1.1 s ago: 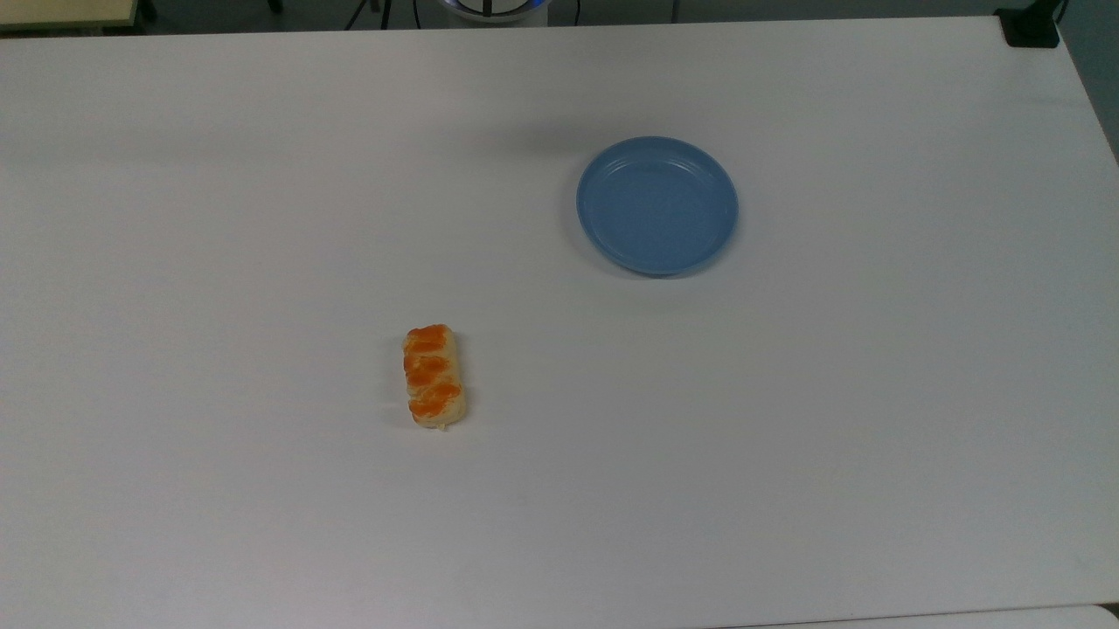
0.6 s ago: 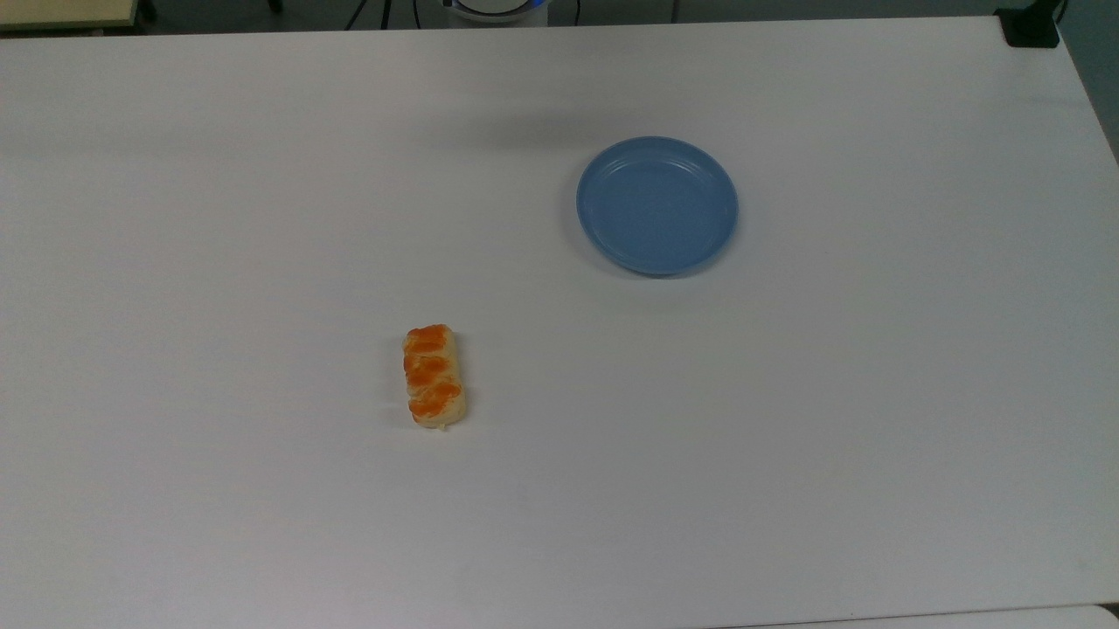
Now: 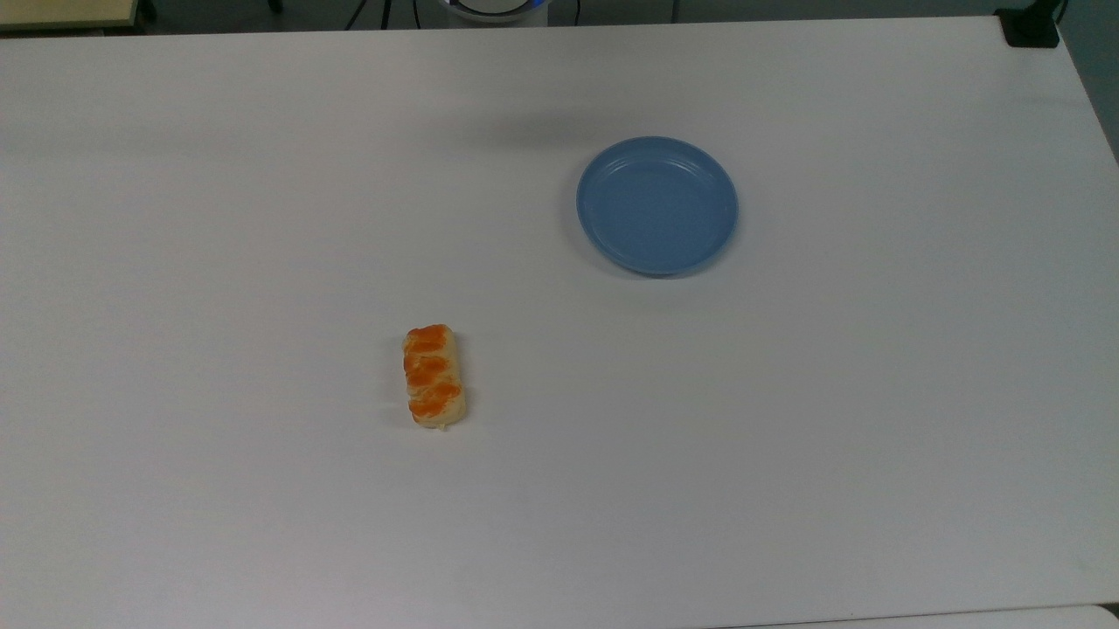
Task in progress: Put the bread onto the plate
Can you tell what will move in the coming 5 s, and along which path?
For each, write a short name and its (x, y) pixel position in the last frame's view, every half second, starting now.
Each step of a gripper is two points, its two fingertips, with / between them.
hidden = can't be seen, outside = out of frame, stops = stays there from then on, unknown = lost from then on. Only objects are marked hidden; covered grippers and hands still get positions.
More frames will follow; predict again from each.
golden bread roll: (434, 377) (434, 377) (434, 377) (434, 377) (435, 378) (445, 378) (507, 280) (605, 221) (646, 202) (665, 197) (657, 201)
black two-finger gripper: outside (355, 60)/(464, 65) (366, 197)/(468, 198) (385, 333)/(474, 330) (398, 385)/(479, 381) (427, 382)/(464, 380) (488, 288)/(528, 281) (587, 233)/(624, 219) (630, 215)/(666, 202) (641, 208)/(689, 198) (611, 201)/(688, 200)

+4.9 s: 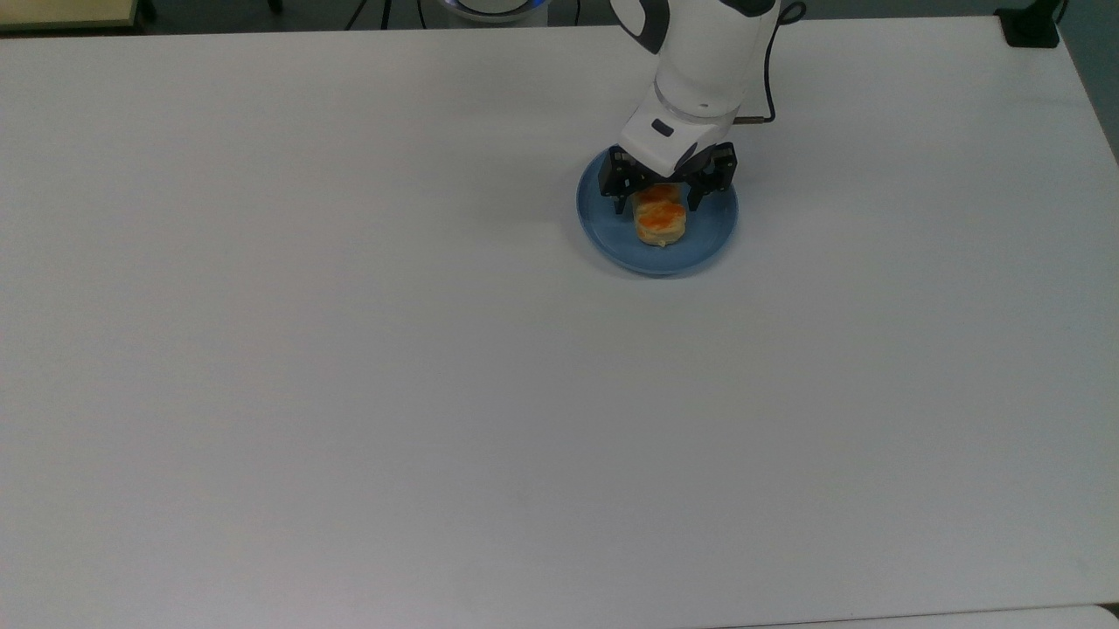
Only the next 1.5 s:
black two-finger gripper: (617, 213)/(692, 210) (589, 159)/(674, 166) (496, 102)/(597, 114) (435, 47)/(542, 54)

